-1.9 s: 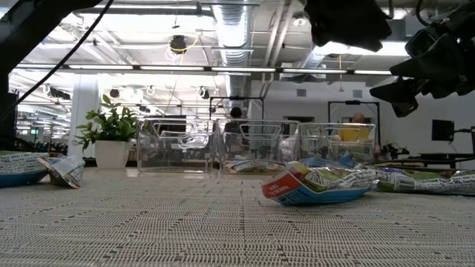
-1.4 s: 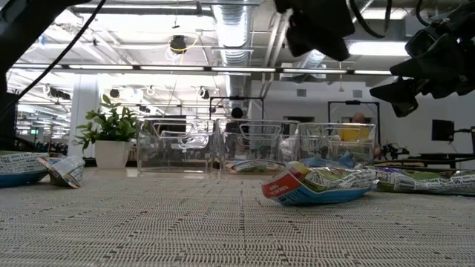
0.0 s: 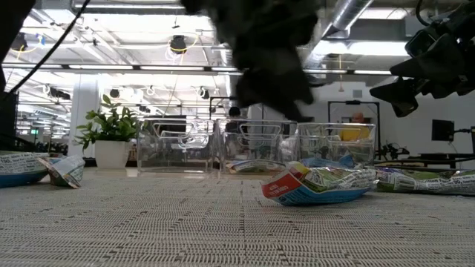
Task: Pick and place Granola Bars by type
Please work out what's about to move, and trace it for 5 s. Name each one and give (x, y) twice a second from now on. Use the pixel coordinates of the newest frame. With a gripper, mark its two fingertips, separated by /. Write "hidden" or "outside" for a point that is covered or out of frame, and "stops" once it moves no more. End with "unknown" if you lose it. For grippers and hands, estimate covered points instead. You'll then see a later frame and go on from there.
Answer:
pink and blue granola bar: hidden hidden hidden hidden hidden hidden hidden hidden (61, 70) (157, 15) (196, 55)
robot's left gripper: (301, 119)/(309, 104) (173, 137)/(183, 122) (38, 119)/(51, 113) outside outside outside outside outside (96, 64)/(98, 58) (182, 8)/(184, 1) (209, 61)/(211, 57)

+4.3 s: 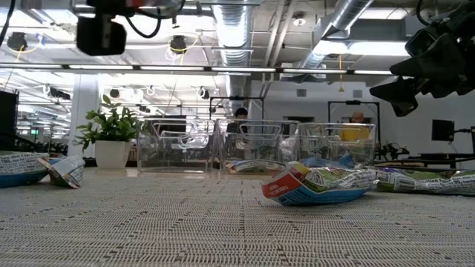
pink and blue granola bar: (134, 1) (192, 34) (203, 86) (200, 99) (197, 113) (194, 163) stops
robot's left gripper: (174, 2)/outside (203, 38)/(204, 33) (198, 81)/(200, 79) (192, 87)/(194, 84) (187, 94)/(195, 85) (188, 95)/(198, 83) (203, 83)/(212, 68) (203, 28)/outside (158, 5)/outside outside/(31, 30) outside/(20, 93)

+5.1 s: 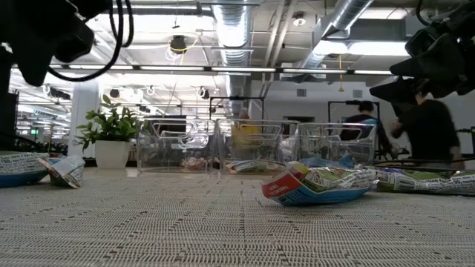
pink and blue granola bar: (16, 169) (16, 169) (16, 169) (16, 169) (16, 171) (26, 143) (54, 75) hidden (234, 12) (223, 71) (213, 91)
orange and blue granola bar: (63, 171) (63, 171) (63, 171) (63, 171) (64, 171) (69, 171) (79, 171) stops
robot's left gripper: outside/(31, 86) outside outside outside outside outside (47, 116)/(51, 108) outside (239, 1)/outside (228, 77)/(229, 74) (212, 89)/(214, 86)

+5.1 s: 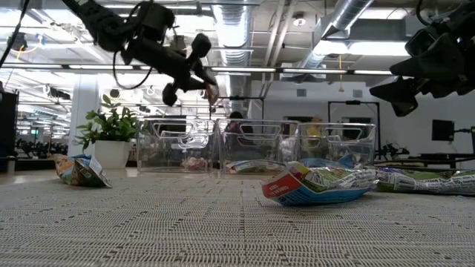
pink and blue granola bar: (212, 92) (203, 104) (194, 116) (190, 156) (183, 161) stops
orange and blue granola bar: (81, 171) (81, 171) (81, 171) (81, 171) (81, 171) (81, 171) (81, 171) (81, 171) (81, 171) (80, 168) (126, 130)
robot's left gripper: (214, 87)/(215, 85) (199, 104)/(200, 104) (192, 111)/(194, 110) (192, 109)/(196, 106) (188, 80)/(185, 80) (137, 57)/(120, 52) (107, 64)/(82, 60) (96, 129)/(65, 127) (96, 168)/(65, 169) (85, 180)/(67, 181) (150, 130)/(147, 130)

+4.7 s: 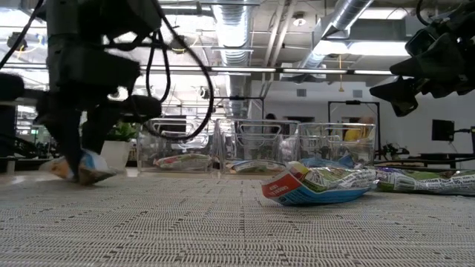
orange and blue granola bar: (80, 168) (156, 105) (231, 42) (273, 20) (266, 55) (263, 80) (259, 105) (255, 154) (254, 165) stops
robot's left gripper: (86, 177)/(82, 177) (198, 89)/(193, 89) outside (289, 6)/(289, 4) (259, 54)/(261, 53) (256, 66)/(257, 66) (258, 106)/(259, 107) (258, 105)/(262, 107) (270, 74)/(276, 68) outside outside

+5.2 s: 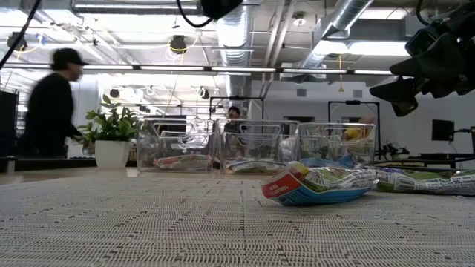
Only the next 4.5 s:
blue granola bar with red end: (319, 185) (319, 185) (319, 185) (321, 186) (323, 188) (328, 188) (333, 185) hidden (401, 10) (326, 53)
robot's left gripper: outside (290, 45)/(304, 11) (324, 129)/(349, 111) (299, 166)/(322, 158) (304, 177)/(329, 169) (318, 199)/(345, 190) (377, 143)/(378, 142) outside outside (333, 50)/(334, 49)

